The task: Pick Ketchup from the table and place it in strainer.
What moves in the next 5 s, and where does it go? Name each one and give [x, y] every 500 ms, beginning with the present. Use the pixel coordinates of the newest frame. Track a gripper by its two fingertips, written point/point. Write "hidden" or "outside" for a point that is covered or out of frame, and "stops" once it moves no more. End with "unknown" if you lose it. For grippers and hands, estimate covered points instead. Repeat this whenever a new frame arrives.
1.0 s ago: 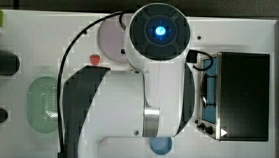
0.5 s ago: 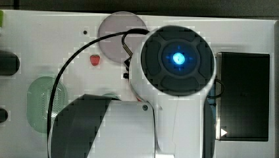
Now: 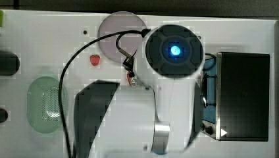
red ketchup bottle: [136, 90] [136, 90] [136, 90] hidden [136, 90] [136, 90] [121, 89] [105, 89] [73, 98] [45, 106] [52, 103]
gripper: [159, 85]/[134, 70] [157, 81]/[134, 82] [149, 81]/[129, 85] [148, 82]/[130, 88] [146, 86]/[129, 92] [143, 88]/[131, 91] [146, 92]/[133, 96] [128, 82]/[110, 87] [77, 98]/[60, 101] [46, 110]/[29, 110] [55, 108]/[34, 105]

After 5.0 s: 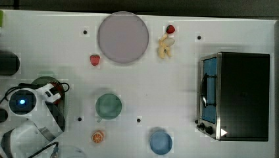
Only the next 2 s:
gripper: [53, 108]/[33, 105] [59, 100]/[37, 95] [76, 93]/[52, 78] [135, 103]/[116, 76] [165, 103]/[148, 75]

